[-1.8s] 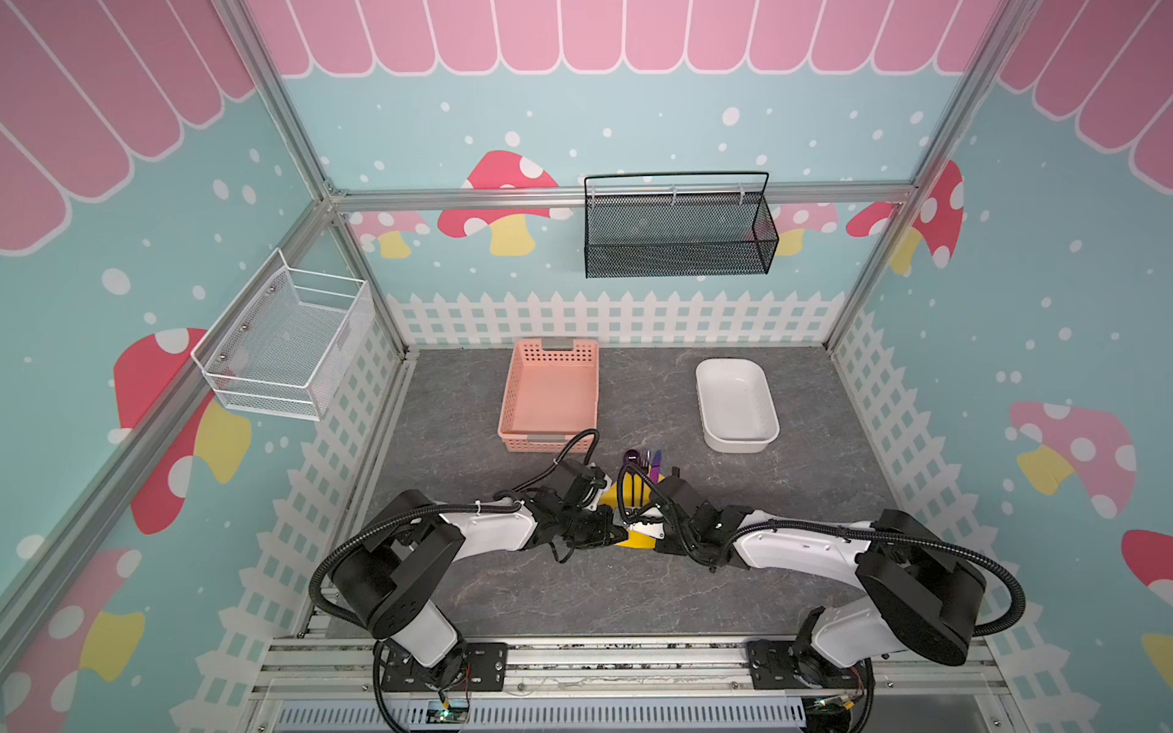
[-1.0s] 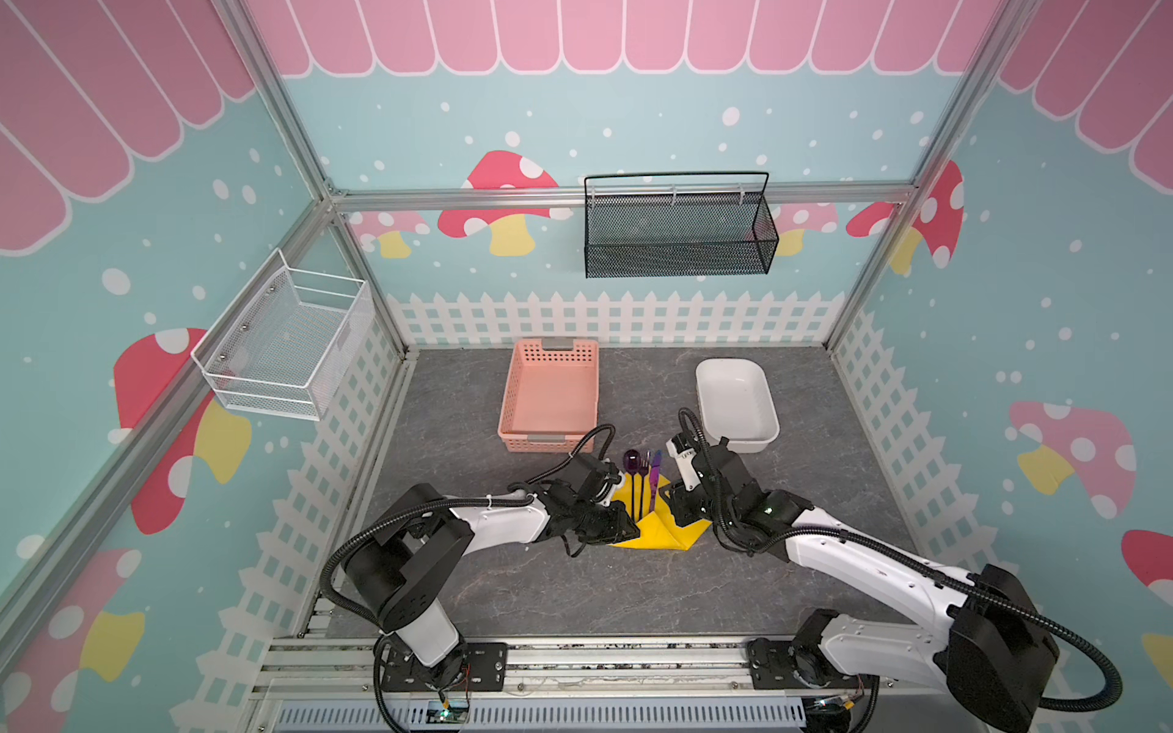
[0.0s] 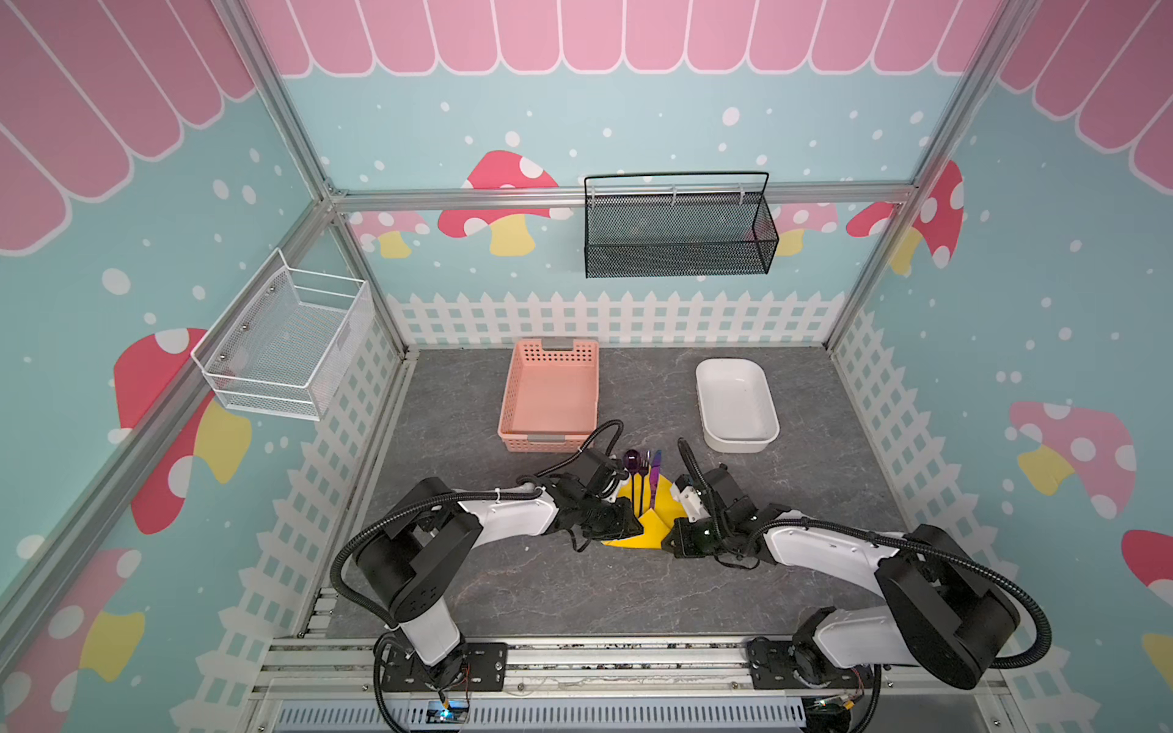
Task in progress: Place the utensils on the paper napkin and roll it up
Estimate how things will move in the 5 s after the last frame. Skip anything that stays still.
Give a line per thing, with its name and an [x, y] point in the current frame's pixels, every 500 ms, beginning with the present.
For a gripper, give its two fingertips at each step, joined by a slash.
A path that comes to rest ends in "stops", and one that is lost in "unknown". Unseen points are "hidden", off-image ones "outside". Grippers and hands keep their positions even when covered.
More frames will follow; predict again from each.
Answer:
robot's right gripper: [663, 545]/[664, 545] [664, 539]/[664, 539] [658, 495]/[670, 498] [649, 483]/[661, 487] [646, 480]/[657, 485] [645, 478]/[655, 483] [650, 464]/[660, 467] [669, 518]/[672, 519] [662, 548]/[664, 548] stops

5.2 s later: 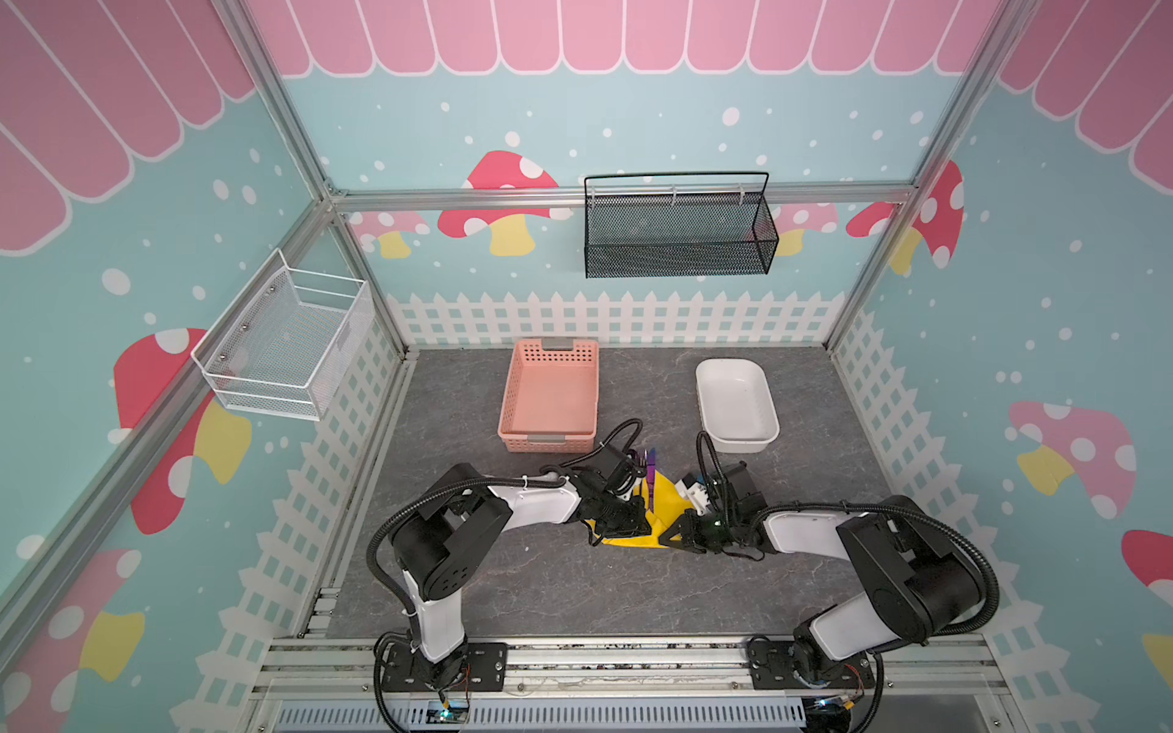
robot's right gripper: [659, 540]/[662, 541] [685, 501]/[698, 505] [697, 515]/[715, 520] [676, 518]/[687, 524] [673, 515]/[683, 522] [676, 507]/[684, 512] [673, 507]/[680, 512] [671, 515]/[678, 522] [682, 508]/[696, 516] [684, 530]/[700, 545] [679, 525]/[691, 543]

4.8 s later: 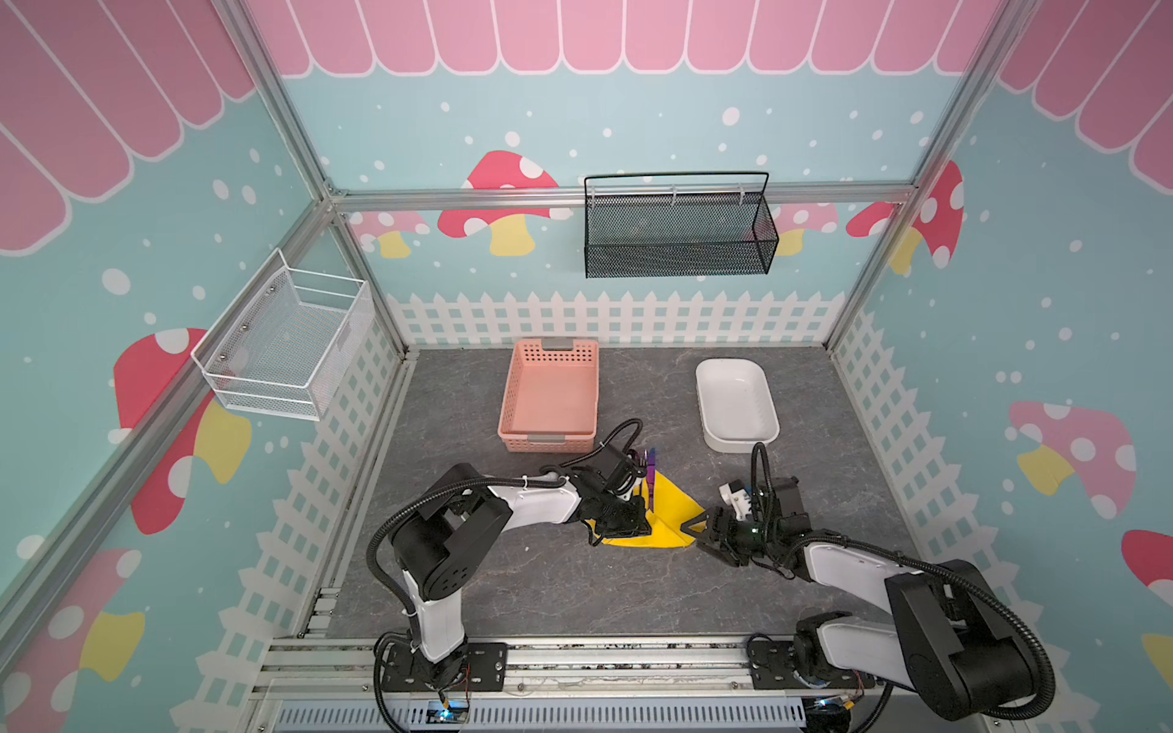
robot's right gripper: [682, 528]/[696, 544] [677, 521]/[687, 538] [688, 505]/[697, 521] [694, 511]/[697, 515] [696, 510]/[696, 511] [696, 506]/[696, 507] [685, 499]/[685, 499] [664, 499]/[665, 499] [655, 500]/[656, 500] [646, 501]/[646, 502] [637, 506]/[637, 506]

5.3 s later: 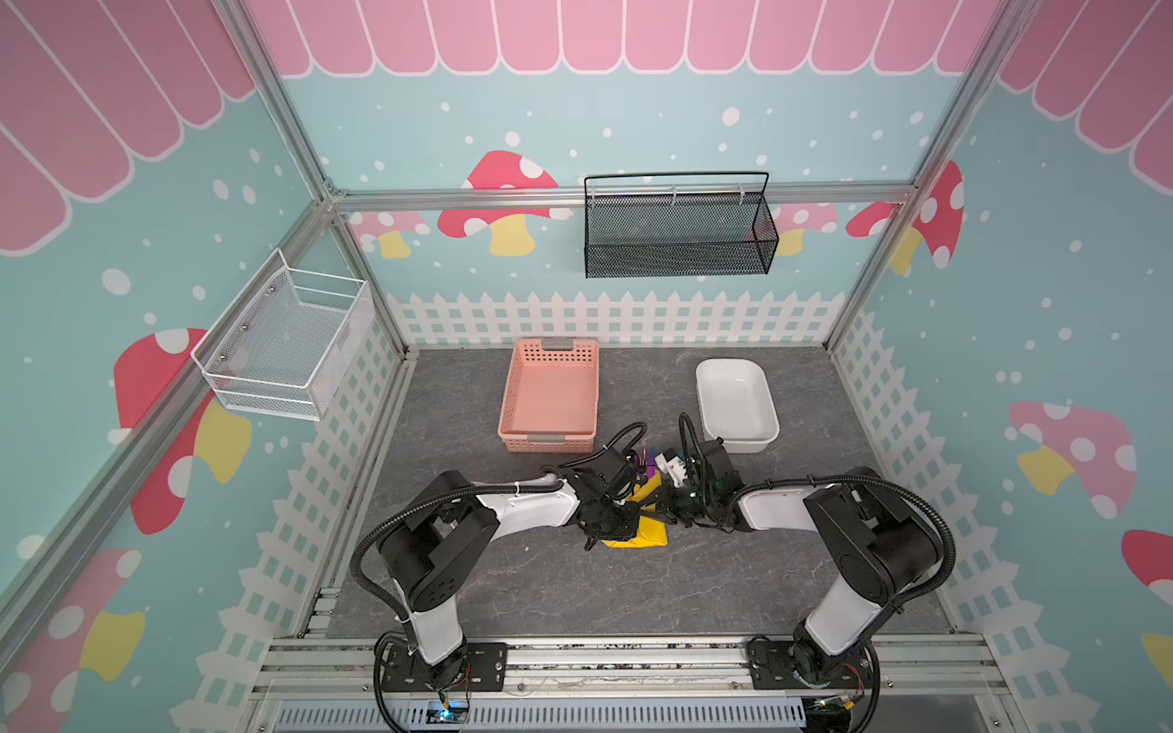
robot's left gripper: [631, 534]/[635, 534] [631, 534]/[635, 535] [621, 538]/[626, 538] [621, 539]/[625, 539] [617, 533]/[621, 533] [610, 513]/[611, 513] stops
robot's right gripper: [634, 509]/[634, 510] [632, 511]/[633, 511] [630, 510]/[631, 511] [628, 511]/[628, 511] [623, 507]/[630, 513] [626, 510]/[628, 512] [626, 512]/[628, 514] [629, 511]/[631, 513] [649, 520]/[651, 521] [648, 534]/[649, 535] [647, 538]/[648, 539]

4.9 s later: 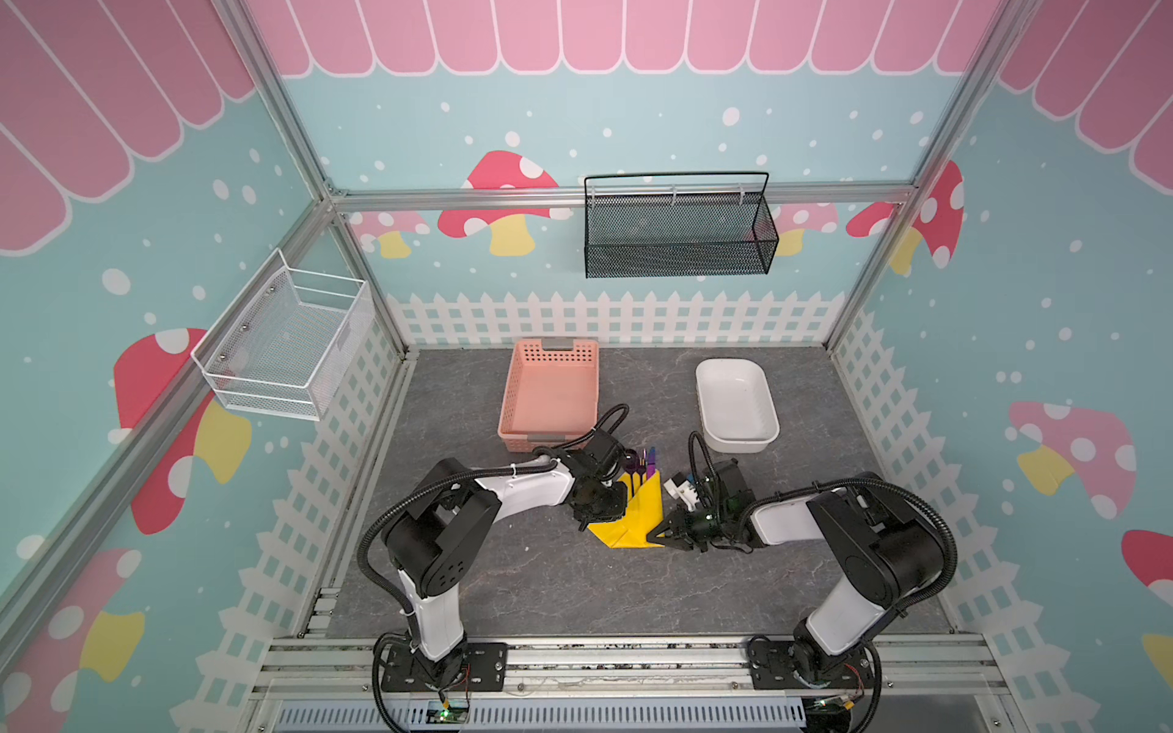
robot's right gripper: [647, 538]/[648, 539] [647, 538]/[648, 539] [647, 538]/[648, 539] [649, 536]/[650, 537] [657, 540]/[658, 541] [659, 538]/[660, 538] [661, 522]/[661, 522] [661, 512]/[661, 512] [664, 506]/[665, 507] [660, 503]/[660, 503] [657, 488]/[658, 489]

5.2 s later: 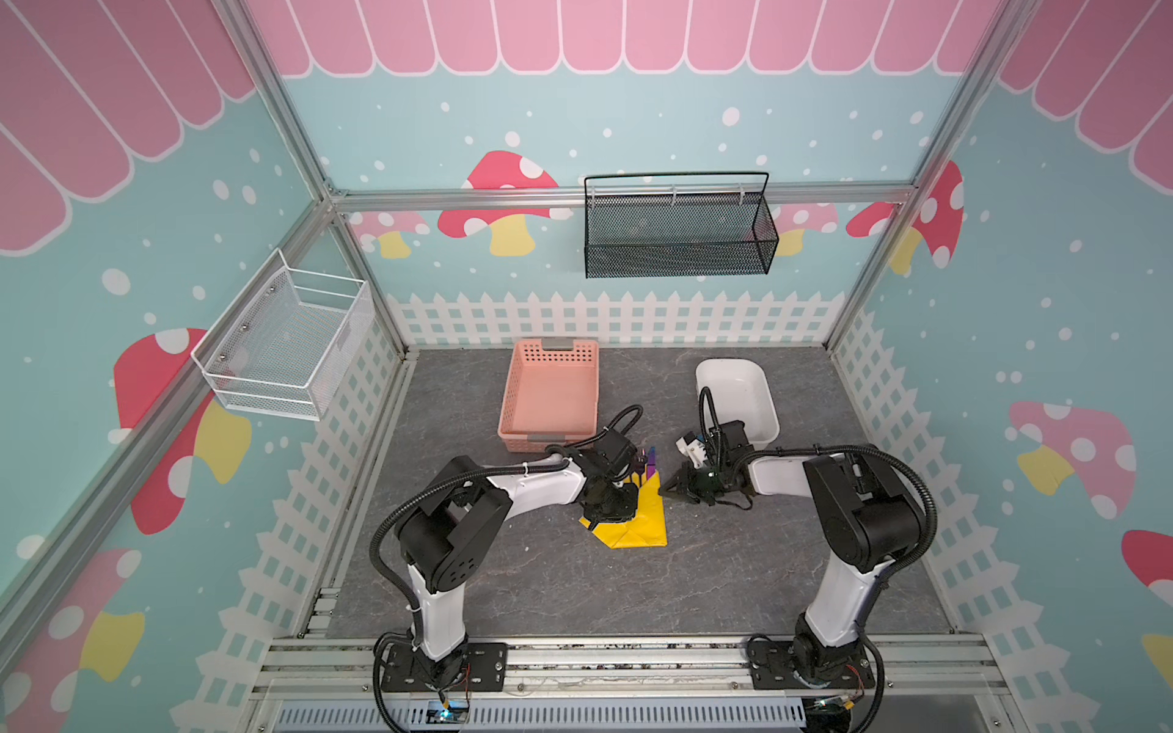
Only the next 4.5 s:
robot's right gripper: [660, 492]/[660, 492] [657, 482]/[658, 482] [657, 481]/[658, 481] [656, 477]/[656, 477] [653, 467]/[653, 468] [633, 494]/[634, 495] [629, 506]/[631, 507] [628, 504]/[634, 506] [628, 504]/[636, 506] [627, 492]/[635, 494]

